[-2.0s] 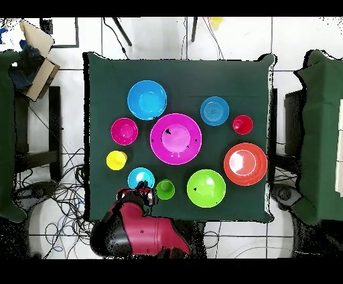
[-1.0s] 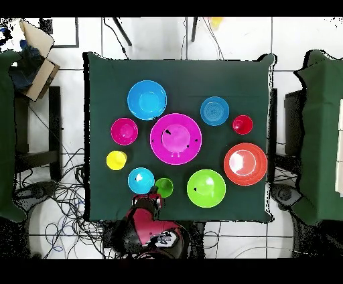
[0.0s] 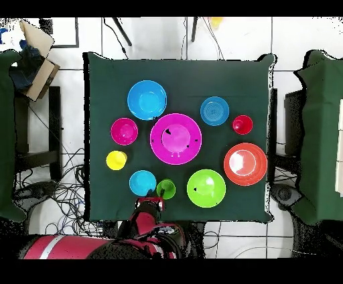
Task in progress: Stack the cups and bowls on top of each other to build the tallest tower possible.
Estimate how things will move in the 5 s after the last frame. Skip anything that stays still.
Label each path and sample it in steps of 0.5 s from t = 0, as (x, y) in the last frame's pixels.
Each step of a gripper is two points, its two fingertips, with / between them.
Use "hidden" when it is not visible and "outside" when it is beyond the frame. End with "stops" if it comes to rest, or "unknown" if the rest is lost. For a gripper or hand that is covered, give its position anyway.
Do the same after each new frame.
green cup: (166, 189) (165, 192) (167, 194) (166, 200) (166, 202) (166, 195) (169, 161) (179, 146) (190, 147) (184, 152) (176, 140)
small light blue bowl: (143, 183) (144, 188) (146, 191) (145, 195) (145, 195) (145, 195) hidden (145, 195) stops
gripper: (151, 190)/(161, 190) (158, 190)/(158, 190) (158, 193)/(158, 193) (156, 200)/(156, 200) (157, 200)/(157, 200) (157, 188)/(157, 188) (159, 152)/(159, 152) (172, 139)/(172, 139) (180, 146)/(180, 146) (174, 151)/(174, 151) (170, 146)/(181, 145)

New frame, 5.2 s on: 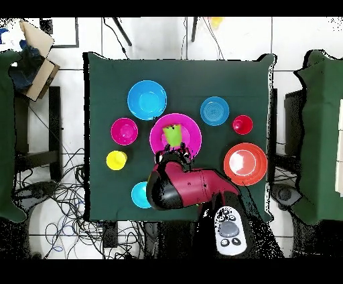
gripper: (171, 144)/(182, 143) (171, 142)/(183, 141) (170, 145)/(181, 143) (159, 144)/(170, 142) (151, 146)/(162, 145) (136, 140)/(147, 138) (118, 141)/(129, 138) (132, 138)/(142, 136) (147, 129)/(157, 128) (145, 105)/(156, 104) (141, 89)/(152, 88)

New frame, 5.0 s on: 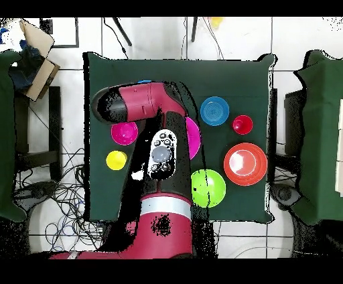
large blue bowl: (147, 100) (147, 100) (146, 100) (145, 101) (140, 102) stops
gripper: (141, 89)/(152, 88) (140, 86)/(151, 85) (138, 96)/(148, 94) (136, 111)/(145, 109) (137, 114)/(146, 112) (137, 113)/(146, 111) (137, 111)/(146, 109) (134, 109)/(144, 106) (127, 108)/(137, 105) (121, 111)/(131, 108) (114, 111)/(123, 107)

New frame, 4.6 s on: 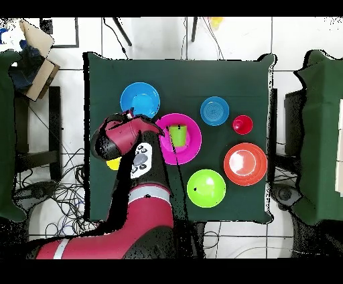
large blue bowl: (140, 102) (140, 102) (139, 102) (139, 102) (139, 102) (138, 103) (137, 104) (137, 104) (133, 107) (129, 112) (129, 115)
gripper: (118, 113)/(128, 109) (111, 109)/(119, 105) (114, 107)/(123, 103) (128, 104)/(137, 102) (133, 111)/(143, 110) (132, 117)/(141, 116) (129, 114)/(139, 114) (128, 115)/(137, 114) (126, 121)/(135, 119) (118, 122)/(127, 120) (115, 118)/(124, 117)

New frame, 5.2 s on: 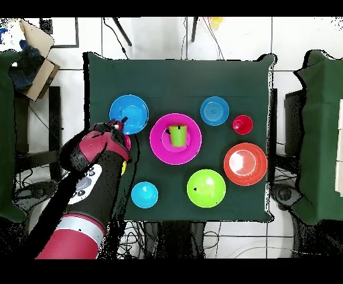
large blue bowl: (129, 115) (129, 115) (129, 115) (129, 115) (129, 115) (129, 115) (129, 115) (129, 114) (129, 114) (126, 109) (131, 107)
gripper: (115, 118)/(124, 117) (119, 117)/(129, 116) (119, 117)/(128, 116) (117, 115)/(126, 114) (112, 109)/(122, 108) (117, 103)/(127, 102) (111, 109)/(121, 108) (105, 112)/(115, 111) (104, 114)/(114, 112) (110, 112)/(119, 111) (118, 103)/(118, 103)

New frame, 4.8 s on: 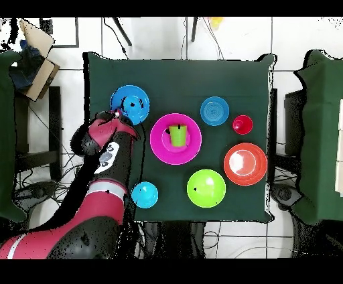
large blue bowl: (130, 105) (134, 110) (139, 115) (149, 110) (174, 112) (183, 135) (171, 156) (168, 162) (168, 155) (170, 144) (174, 134)
gripper: (117, 105)/(117, 105) (116, 104)/(116, 104) (120, 111)/(120, 111) (124, 99)/(124, 99) (156, 96)/(156, 96) (166, 130)/(166, 130) (145, 154)/(145, 154) (147, 153)/(147, 153) (147, 147)/(147, 147) (147, 138)/(147, 138) (155, 126)/(155, 126)

